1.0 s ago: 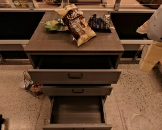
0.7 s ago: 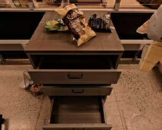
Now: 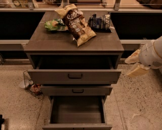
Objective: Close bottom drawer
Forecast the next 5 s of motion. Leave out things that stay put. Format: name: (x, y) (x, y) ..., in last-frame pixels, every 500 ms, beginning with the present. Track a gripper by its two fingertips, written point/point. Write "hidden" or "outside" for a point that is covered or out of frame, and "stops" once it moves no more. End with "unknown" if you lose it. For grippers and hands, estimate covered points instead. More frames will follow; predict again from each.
robot gripper: (125, 62)/(127, 75) (116, 74)/(118, 82) (108, 87)/(109, 89) (108, 89)/(108, 91) (105, 96)/(106, 98) (99, 106)/(100, 108) (93, 113)/(94, 115) (93, 115)/(94, 117) (94, 120)/(95, 121) (95, 125)/(96, 126) (95, 127)/(96, 128)

